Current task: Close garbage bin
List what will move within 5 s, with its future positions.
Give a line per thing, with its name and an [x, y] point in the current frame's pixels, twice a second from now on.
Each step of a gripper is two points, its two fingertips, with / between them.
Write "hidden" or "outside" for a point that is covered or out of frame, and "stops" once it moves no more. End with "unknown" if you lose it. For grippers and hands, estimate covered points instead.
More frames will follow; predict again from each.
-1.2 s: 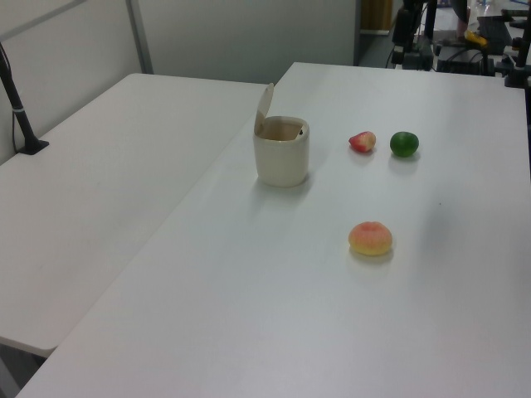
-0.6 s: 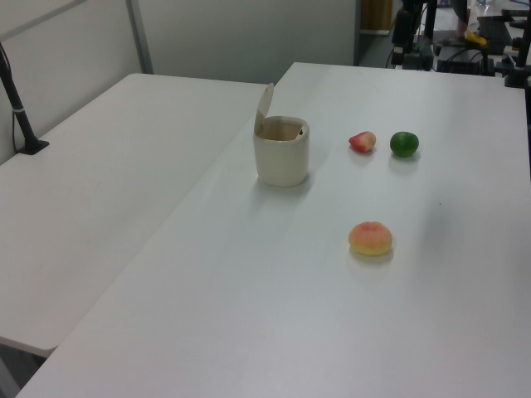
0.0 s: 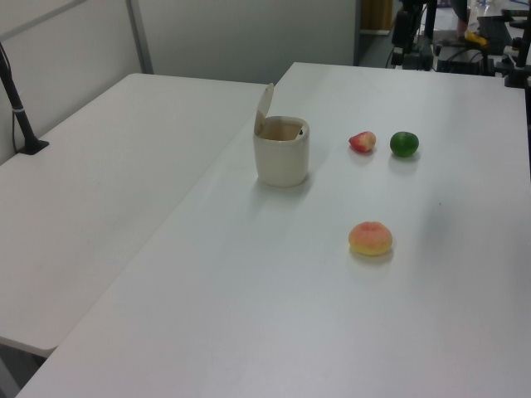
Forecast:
gripper: [405, 54]/[396, 65] [403, 51]/[393, 62] [395, 56]/[389, 62] [391, 62]/[391, 62] [359, 62]/[358, 62] [326, 51]/[326, 51] [291, 41]/[291, 41] [263, 55]/[263, 55] [257, 80]/[257, 80] [261, 89]/[260, 89] [274, 93]/[274, 93]

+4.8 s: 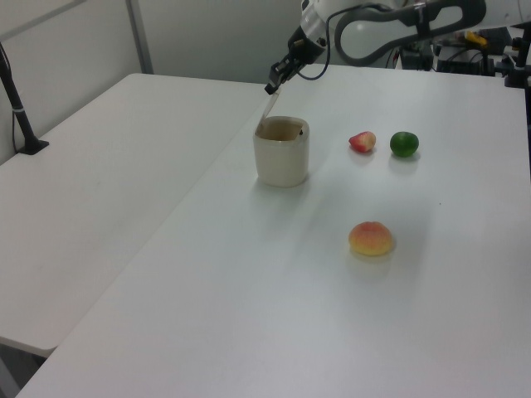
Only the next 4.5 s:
cream garbage bin lid: [268, 109] [274, 117] [278, 125] [280, 128] stops
gripper: [269, 91]/[268, 92] [282, 103]/[281, 103] [292, 119]/[292, 119] [295, 124]/[295, 124] [295, 126]/[295, 126] [297, 128]/[296, 128] [297, 125]/[297, 125] [318, 94]/[315, 97] [378, 42]/[365, 52] [409, 33]/[399, 42]

